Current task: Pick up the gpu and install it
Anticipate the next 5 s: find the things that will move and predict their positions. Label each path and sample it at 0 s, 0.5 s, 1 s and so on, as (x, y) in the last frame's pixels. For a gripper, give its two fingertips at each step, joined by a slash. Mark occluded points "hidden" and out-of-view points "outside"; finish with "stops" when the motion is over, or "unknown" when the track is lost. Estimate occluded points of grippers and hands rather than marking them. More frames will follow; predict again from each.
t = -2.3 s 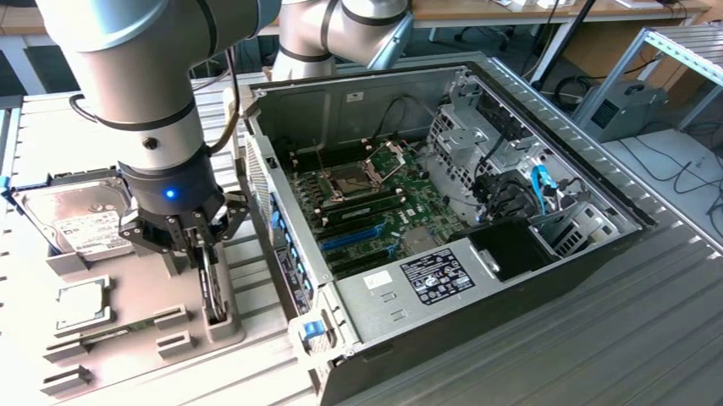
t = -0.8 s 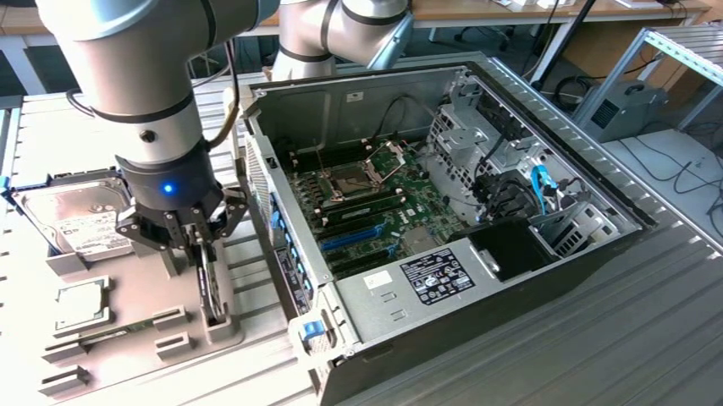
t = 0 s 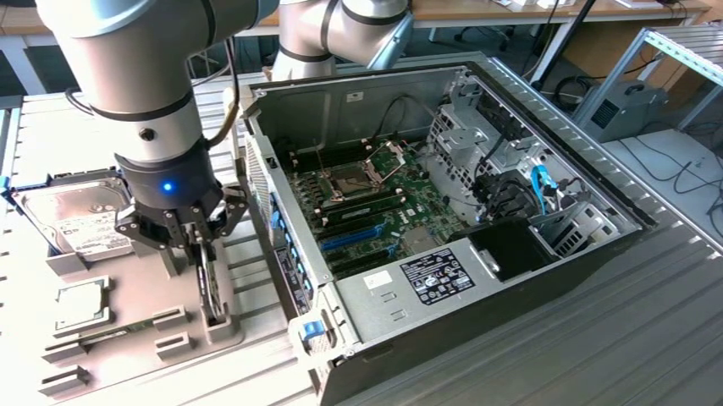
gripper: (209, 257)/(195, 261) (209, 255)/(195, 258) (208, 253)/(194, 257) (208, 252)/(193, 255) (207, 248)/(192, 251) stops

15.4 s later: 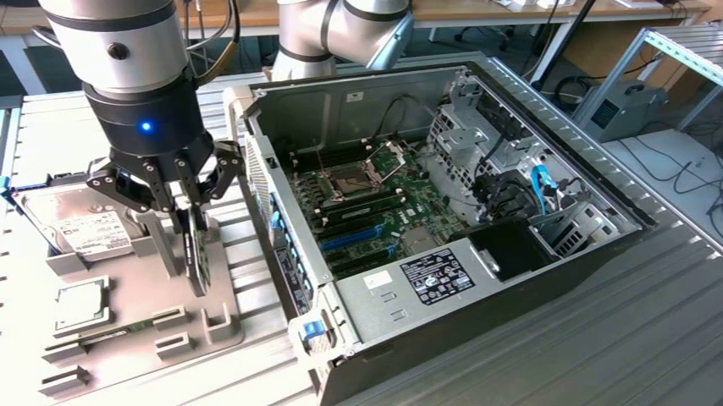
graphics card: (195, 245) (195, 244) (195, 243) (195, 242) (194, 241) (194, 240) (194, 239) (193, 236) (191, 231) (190, 225) (190, 224)
gripper: (200, 226)/(184, 229) (200, 225)/(184, 228) (200, 225)/(184, 228) (200, 224)/(184, 227) (199, 223)/(183, 226) (199, 222)/(183, 225) (198, 220)/(182, 223) (198, 218)/(181, 221) (196, 211)/(180, 214) (195, 206)/(179, 209) (194, 202)/(178, 205)

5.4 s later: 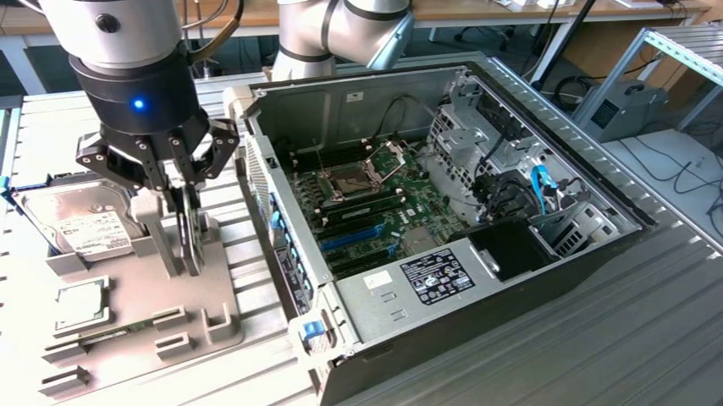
graphics card: (190, 224) (191, 228) (190, 229) (189, 226) (188, 222) (187, 219) (186, 216) (185, 213) stops
gripper: (194, 204)/(178, 207) (195, 208)/(179, 211) (195, 209)/(179, 212) (194, 204)/(177, 208) (193, 200)/(176, 204) (192, 198)/(175, 201) (191, 193)/(173, 197) (190, 191)/(172, 194) (189, 189)/(172, 192) stops

